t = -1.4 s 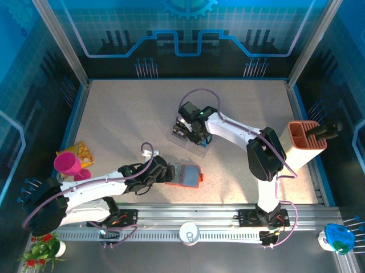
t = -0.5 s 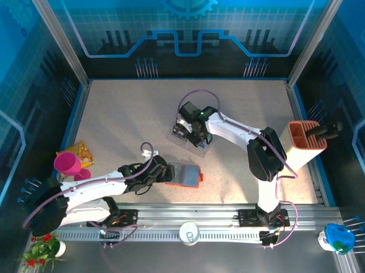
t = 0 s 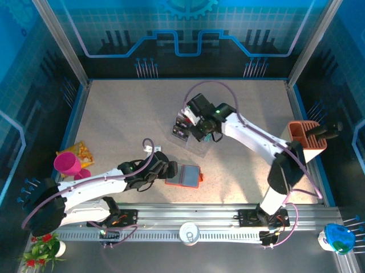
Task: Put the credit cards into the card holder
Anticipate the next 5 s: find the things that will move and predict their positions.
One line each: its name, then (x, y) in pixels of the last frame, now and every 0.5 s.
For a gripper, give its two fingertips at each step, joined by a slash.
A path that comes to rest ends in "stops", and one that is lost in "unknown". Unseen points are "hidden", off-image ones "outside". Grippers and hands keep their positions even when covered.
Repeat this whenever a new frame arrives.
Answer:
blue credit card: hidden hidden hidden (188, 163) (187, 165) (186, 167) (185, 169) (185, 172) (184, 175) (183, 176) (179, 176)
robot's left gripper: (153, 166)/(173, 166) (152, 167)/(172, 169) (151, 169)/(171, 170) (149, 172)/(169, 174) stops
robot's right gripper: (198, 131)/(198, 130) (197, 152)/(198, 152) (191, 163)/(191, 163) (192, 165)/(193, 165) (192, 166)/(192, 166) (191, 167)/(191, 167) (190, 168)/(190, 168) (191, 173)/(191, 173) (191, 176)/(192, 176) (189, 177)/(189, 177) (184, 177)/(184, 177)

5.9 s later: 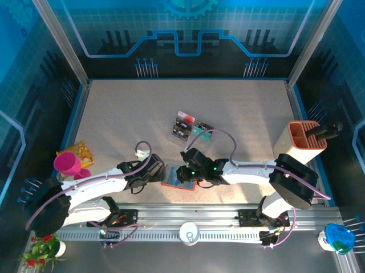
robot's left gripper: (139, 172)/(160, 171) (139, 176)/(159, 175) (139, 176)/(159, 175) (137, 172)/(158, 170) (137, 177)/(157, 176) (137, 177)/(157, 176) (144, 170)/(164, 168) (153, 172)/(173, 172) (154, 172)/(174, 172) stops
robot's right gripper: (178, 175)/(179, 175) (181, 178)/(181, 178) (174, 175)/(175, 175) (176, 172)/(177, 172) (177, 177)/(177, 176) (175, 174)/(175, 174) (194, 169)/(196, 169) (191, 170)/(192, 170) (187, 167)/(188, 167) (188, 168)/(189, 168) (188, 170)/(188, 170)

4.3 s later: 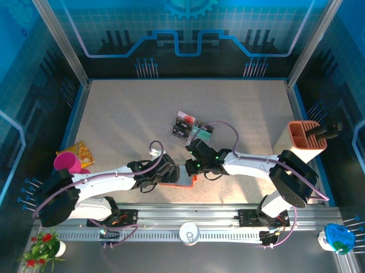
robot's right gripper: (188, 168)/(189, 168) (188, 170)/(189, 169) (184, 170)/(184, 170) (183, 170)/(183, 170) (183, 170)/(188, 170) (182, 170)/(188, 169) (181, 170)/(190, 169) (187, 170)/(189, 170) (184, 171)/(185, 171) (183, 170)/(185, 170) (181, 170)/(187, 170)

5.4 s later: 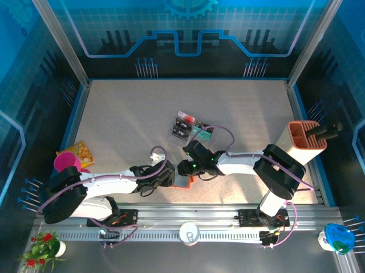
robot's left gripper: (157, 174)/(170, 175) (151, 174)/(169, 176) (142, 172)/(162, 171) (138, 173)/(158, 172) stops
robot's right gripper: (180, 171)/(184, 171) (175, 170)/(181, 170) (163, 164)/(172, 164) (161, 167)/(170, 167) (160, 164)/(169, 165) (169, 134)/(179, 135) (183, 126)/(192, 123) (183, 131)/(187, 128) (181, 130)/(185, 128) stops

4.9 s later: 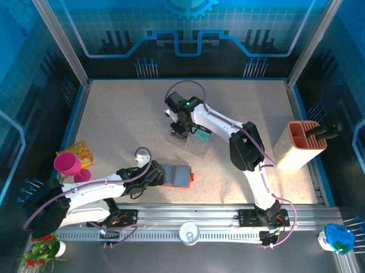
black credit card: (179, 134) (179, 134) (179, 134) (179, 134) (178, 133) (177, 130) (185, 134) (192, 143) (195, 151) (187, 158) (179, 166)
robot's left gripper: (140, 174)/(160, 173) (140, 174)/(160, 173) (140, 174)/(160, 174) (140, 173)/(161, 173) (141, 173)/(161, 172) (142, 173)/(162, 173) (149, 171)/(168, 171) (156, 173)/(176, 174) (161, 176)/(180, 177) (151, 174)/(171, 174) (143, 178)/(163, 177)
robot's right gripper: (180, 132)/(183, 129) (181, 132)/(183, 130) (179, 132)/(180, 131) (178, 133)/(182, 129) (178, 135)/(180, 132) (178, 131)/(178, 131) (183, 128)/(183, 127) (198, 146)/(198, 146) (199, 151)/(199, 151) (188, 162)/(188, 162) (183, 167)/(183, 167)

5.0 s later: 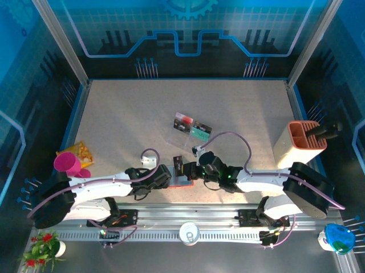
black credit card: (179, 166) (177, 167) (177, 168) (177, 170) (178, 173) (178, 175) (177, 176) (175, 176) stops
robot's left gripper: (143, 177)/(164, 177) (141, 179)/(162, 178) (141, 179)/(162, 178) (141, 179)/(162, 178) (141, 179)/(162, 178) (141, 179)/(162, 178) (142, 179)/(162, 178) (142, 179)/(162, 178) (141, 179)/(162, 178) (134, 176)/(155, 172) (134, 180)/(154, 178)
robot's right gripper: (183, 167)/(183, 167) (181, 168)/(182, 168) (182, 169)/(182, 169) (182, 171)/(182, 171) (183, 175)/(183, 175) (183, 175)/(183, 175) (183, 177)/(183, 177) (181, 178)/(181, 178) (176, 178)/(180, 178) (180, 171)/(183, 171) (177, 175)/(178, 175)

